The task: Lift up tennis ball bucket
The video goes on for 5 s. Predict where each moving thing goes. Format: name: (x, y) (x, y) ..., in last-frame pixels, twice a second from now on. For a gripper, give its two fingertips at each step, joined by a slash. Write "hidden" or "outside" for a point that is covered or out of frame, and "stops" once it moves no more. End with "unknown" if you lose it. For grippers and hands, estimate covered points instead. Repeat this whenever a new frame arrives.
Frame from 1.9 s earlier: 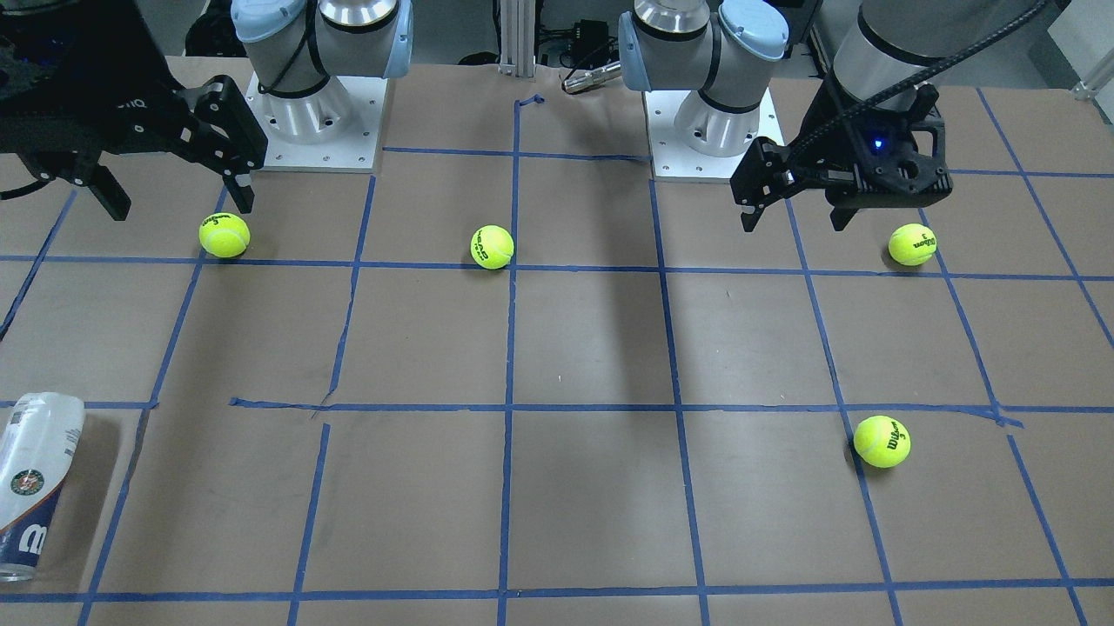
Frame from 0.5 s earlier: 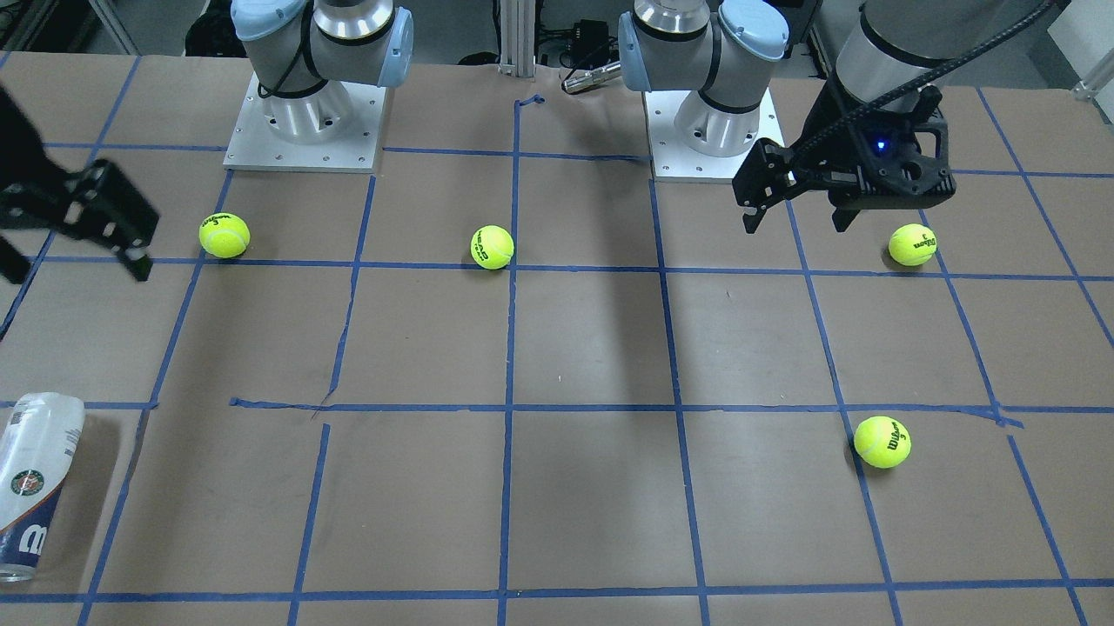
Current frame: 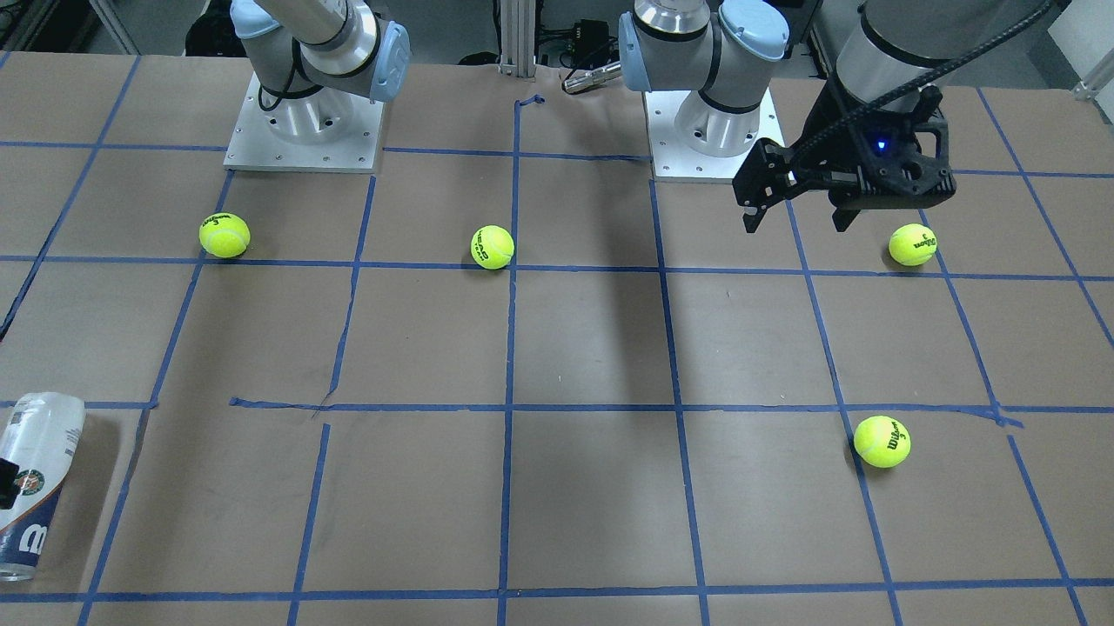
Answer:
white and blue tennis ball can: (33, 483) (33, 483) (33, 483) (42, 482) (75, 476) (107, 470) (218, 446) (395, 407) (467, 411) (530, 420) (546, 437)
robot's left gripper: (833, 225)/(752, 227) (833, 225)/(752, 227) (836, 227)/(755, 229) (838, 228)/(757, 230) (841, 228)/(760, 230) (844, 229)/(762, 232) (864, 228)/(782, 233) (896, 221)/(815, 229) (930, 221)/(852, 231) (937, 220)/(859, 231) (939, 220)/(861, 230)
robot's right gripper: (4, 501)/outside outside (26, 547)/outside (35, 545)/outside (29, 552)/outside (47, 549)/outside (329, 481)/(272, 520) (555, 390)/(542, 439) (623, 374)/(636, 417) (610, 382)/(630, 426) (592, 382)/(614, 440)

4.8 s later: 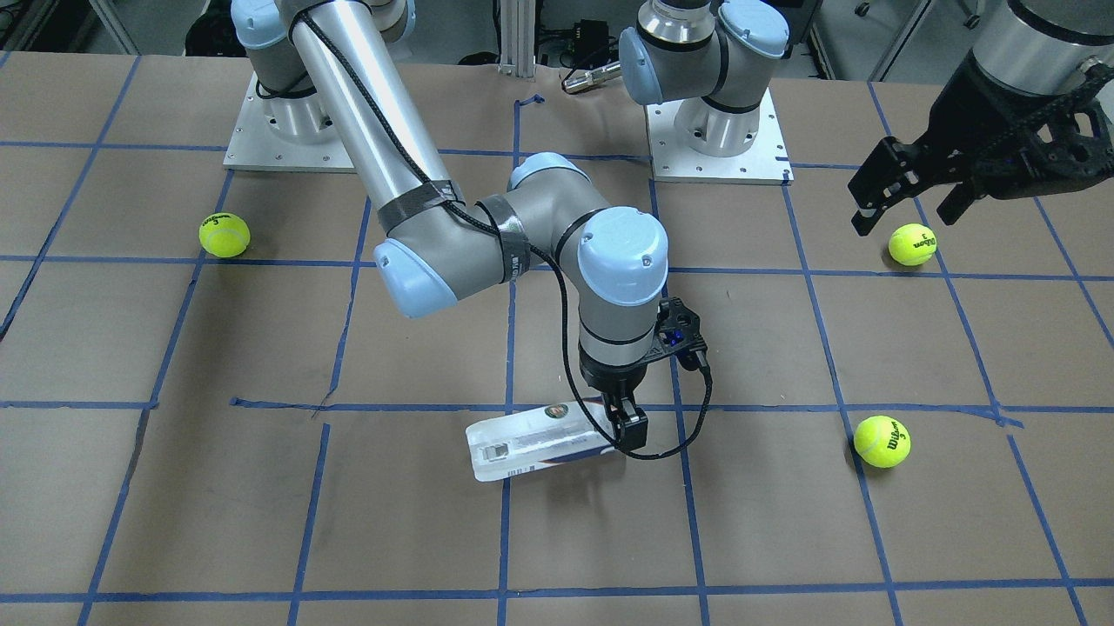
white and blue tennis ball can: (545, 438) (548, 435) (550, 433) (552, 431) (552, 431) (552, 431) (550, 432) (549, 433) (557, 439) (580, 455) (646, 481)
robot's left gripper: (938, 220)/(861, 230) (938, 220)/(861, 230) (924, 235)/(849, 244) (834, 298)/(775, 304) (751, 371)/(703, 376) (690, 392)/(644, 396) (644, 403)/(600, 406) (619, 400)/(578, 402) (592, 410)/(580, 412) (624, 456)/(619, 459) (680, 496)/(676, 497)
robot's right gripper: (597, 385)/(620, 438) (588, 371)/(601, 435) (464, 301)/(432, 375) (334, 272)/(246, 329) (298, 261)/(189, 289) (303, 268)/(195, 292) stops

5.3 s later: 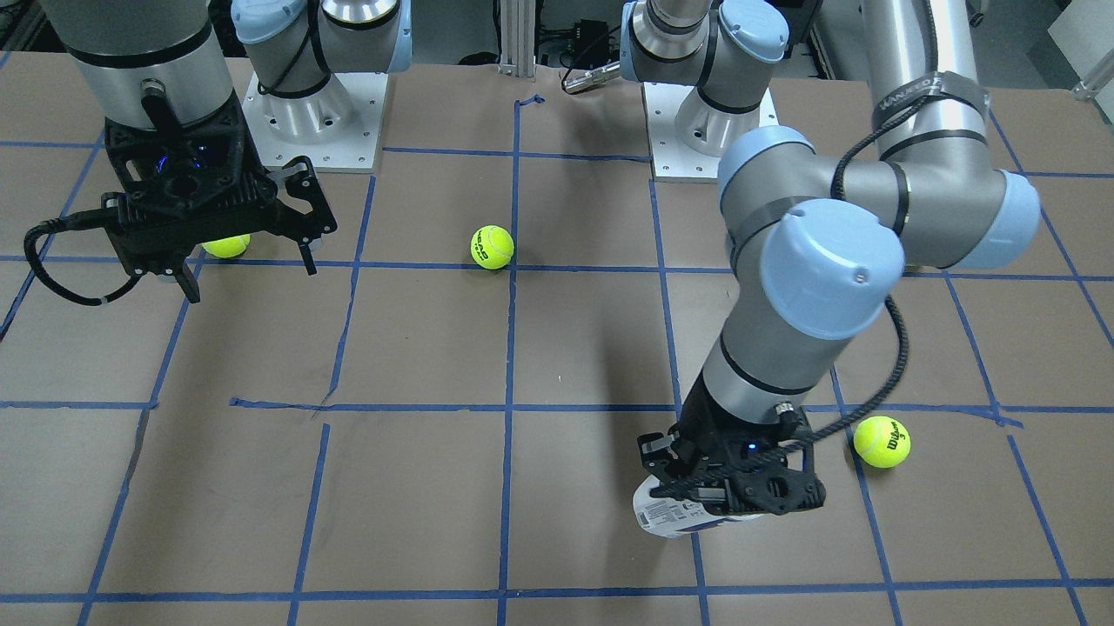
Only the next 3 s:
white and blue tennis ball can: (698, 501) (680, 499) (658, 487) (635, 473) stops
robot's left gripper: (684, 491)/(680, 491) (641, 481)/(637, 481) (615, 469)/(611, 469) (615, 462)/(582, 459) (640, 434)/(555, 426) (712, 345)/(620, 342) (829, 311)/(743, 317)

